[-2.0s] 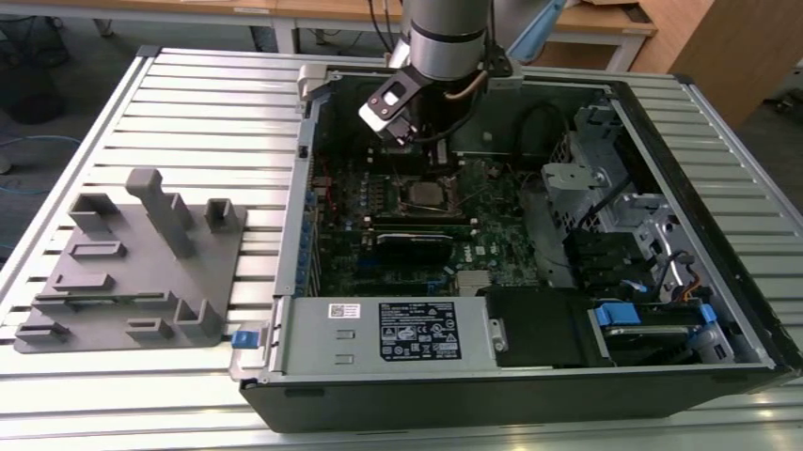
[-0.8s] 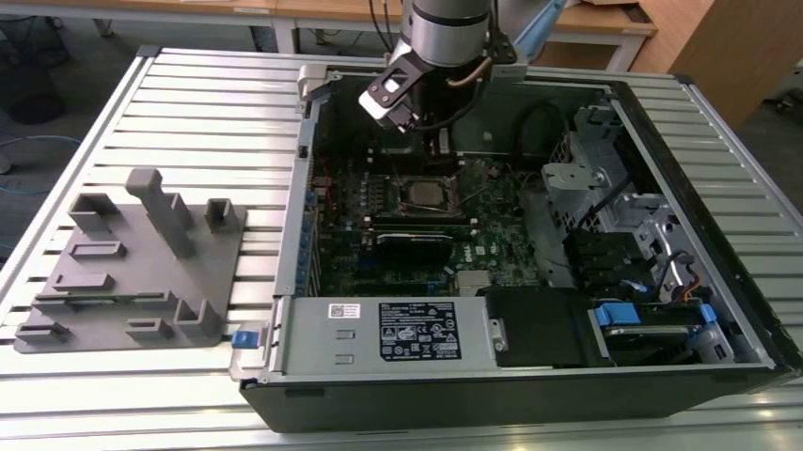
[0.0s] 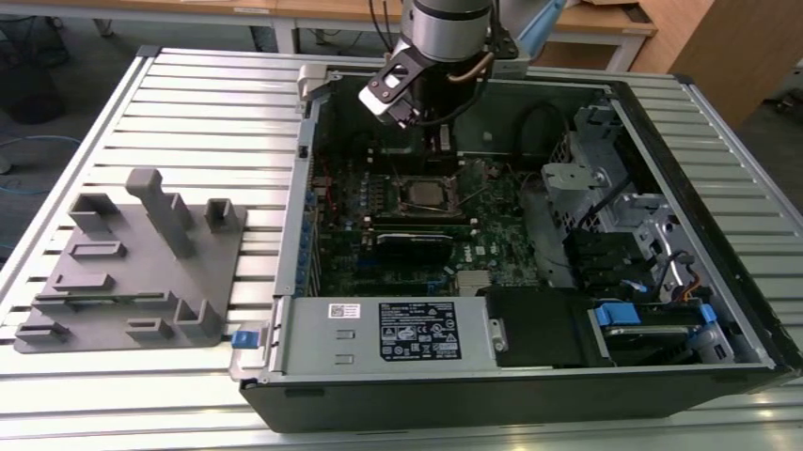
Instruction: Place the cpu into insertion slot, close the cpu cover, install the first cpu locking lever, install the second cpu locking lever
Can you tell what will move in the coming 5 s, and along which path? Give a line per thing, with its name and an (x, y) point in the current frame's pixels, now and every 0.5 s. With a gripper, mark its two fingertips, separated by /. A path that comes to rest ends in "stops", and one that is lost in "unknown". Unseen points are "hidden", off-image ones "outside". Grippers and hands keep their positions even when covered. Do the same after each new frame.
gripper: (431, 183)/(430, 183) (431, 182)/(431, 182) (431, 179)/(431, 179) (431, 179)/(431, 179) (431, 178)/(431, 178) (432, 177)/(432, 176) (432, 177)/(432, 176) (434, 177)/(434, 176) (439, 177)/(439, 176) (444, 176)/(444, 176) (450, 176)/(450, 176)

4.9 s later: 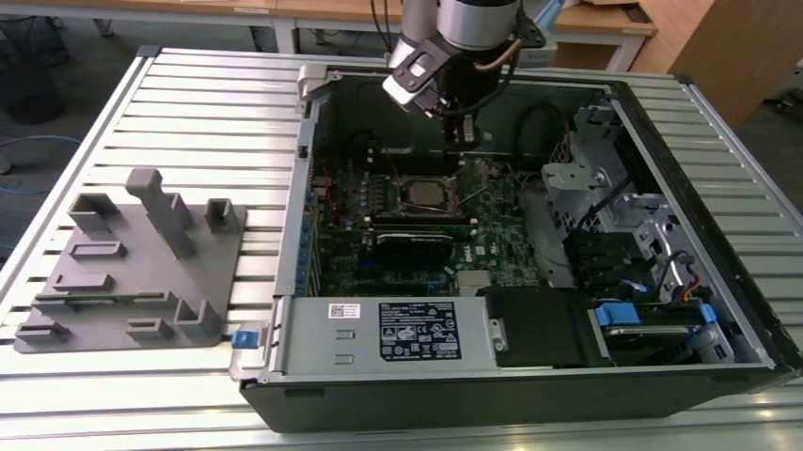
gripper: (449, 176)/(449, 176) (456, 176)/(456, 176) (462, 176)/(462, 176) (469, 176)/(469, 176) (476, 176)/(476, 176) (483, 176)/(483, 175) (490, 176)/(490, 175) (497, 175)/(497, 175) stops

